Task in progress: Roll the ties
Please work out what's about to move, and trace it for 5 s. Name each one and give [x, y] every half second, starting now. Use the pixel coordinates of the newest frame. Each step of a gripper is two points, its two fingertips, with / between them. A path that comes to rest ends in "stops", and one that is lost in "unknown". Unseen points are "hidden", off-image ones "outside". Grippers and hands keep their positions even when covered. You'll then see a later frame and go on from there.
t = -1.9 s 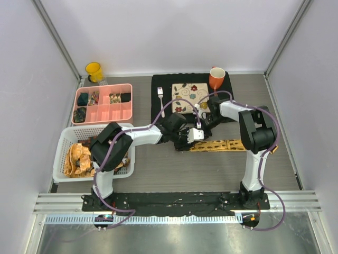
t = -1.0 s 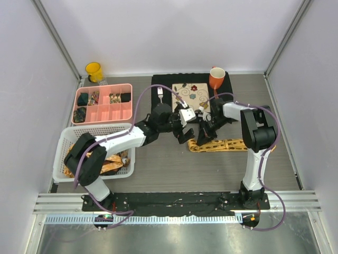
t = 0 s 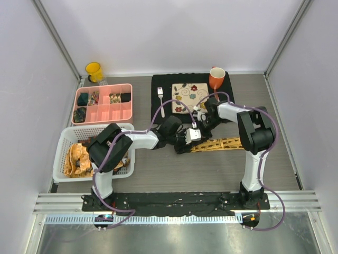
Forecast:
robot's right gripper: [193, 146]/[193, 146] [194, 147]/[195, 147] [194, 145]/[197, 146] [192, 141]/[197, 143] [191, 145]/[192, 145] [200, 148]/[200, 148] [201, 149]/[201, 149] [198, 149]/[198, 149] [199, 145]/[200, 146] [200, 146]/[200, 146] [195, 142]/[200, 145]

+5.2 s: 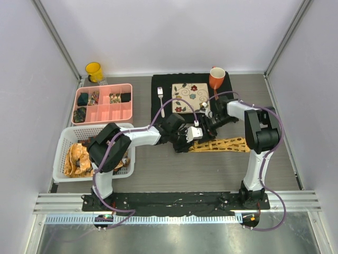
robot's left gripper: [186, 144]/[187, 151] [186, 144]/[187, 151] [186, 140]/[189, 152] [193, 141]/[195, 149] [188, 142]/[190, 149] [189, 142]/[190, 149] [188, 141]/[189, 153] [197, 137]/[198, 150] [191, 144]/[191, 151] stops
robot's right gripper: [193, 140]/[198, 143] [191, 145]/[191, 145] [197, 146]/[197, 146] [198, 146]/[198, 146] [194, 138]/[198, 139] [191, 142]/[194, 144] [202, 147]/[202, 147] [202, 147]/[202, 147] [195, 147]/[195, 147] [198, 139]/[203, 141] [193, 142]/[197, 144]

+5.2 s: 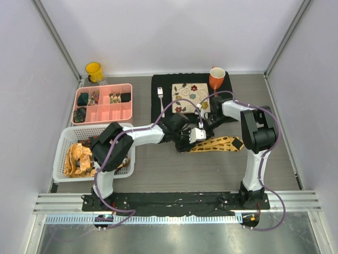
robot's left gripper: [189, 144]/[189, 151] [188, 139]/[190, 151] [192, 138]/[195, 151] [200, 142]/[202, 151] [202, 142]/[203, 150] [200, 141]/[201, 149] [198, 141]/[199, 149] [197, 142]/[198, 149] [197, 141]/[198, 149] [198, 141]/[200, 150] [200, 140]/[202, 150]
robot's right gripper: [194, 144]/[194, 144] [201, 146]/[201, 146] [202, 147]/[202, 147] [201, 147]/[201, 147] [201, 147]/[202, 147] [202, 143]/[205, 144] [204, 138]/[208, 140] [197, 139]/[201, 141] [198, 141]/[198, 141] [202, 142]/[202, 142] [205, 142]/[205, 142]

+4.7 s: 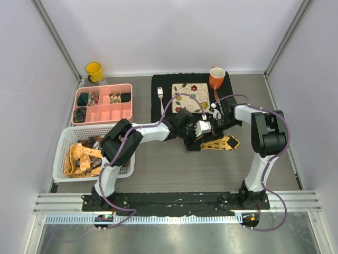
robot's right gripper: [203, 142]/[203, 142] [205, 142]/[205, 142] [206, 140]/[210, 141] [201, 139]/[205, 142] [201, 142]/[202, 142] [206, 142]/[206, 142] [207, 142]/[208, 142] [199, 141]/[204, 143] [200, 143]/[201, 143] [205, 144]/[205, 144] [205, 144]/[206, 144]

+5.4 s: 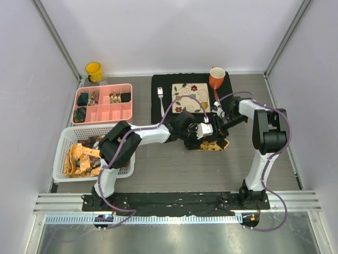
robot's left gripper: [198, 141]/[199, 148] [197, 139]/[199, 149] [201, 138]/[203, 150] [204, 142]/[205, 149] [200, 142]/[201, 149] [198, 138]/[201, 152] [203, 136]/[205, 151] [205, 143]/[206, 149] [206, 142]/[206, 148] [204, 137]/[205, 143] [202, 139]/[203, 145]
robot's right gripper: [205, 140]/[208, 142] [203, 143]/[203, 143] [209, 145]/[209, 146] [209, 145]/[210, 145] [203, 139]/[207, 141] [205, 143]/[205, 143] [206, 144]/[206, 144] [207, 144]/[207, 144] [213, 143]/[214, 143] stops

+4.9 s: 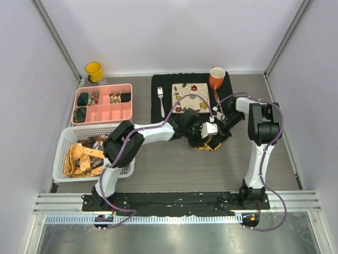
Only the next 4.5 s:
yellow patterned tie: [208, 143] [207, 143] [207, 142] [206, 142] [206, 142] [206, 142] [205, 142] [203, 142] [201, 143] [200, 143]
robot's left gripper: [202, 139]/[203, 145] [201, 139]/[202, 145] [200, 138]/[201, 146] [200, 137]/[201, 148] [200, 141]/[201, 147] [200, 141]/[201, 147] [200, 141]/[200, 147] [200, 141]/[201, 147] [197, 137]/[199, 152] [186, 131]/[191, 148]
robot's right gripper: [212, 145]/[213, 145] [207, 136]/[211, 139] [203, 141]/[203, 141] [206, 142]/[206, 142] [208, 139]/[212, 142] [212, 137]/[220, 144] [206, 138]/[210, 143] [205, 141]/[208, 143] stops

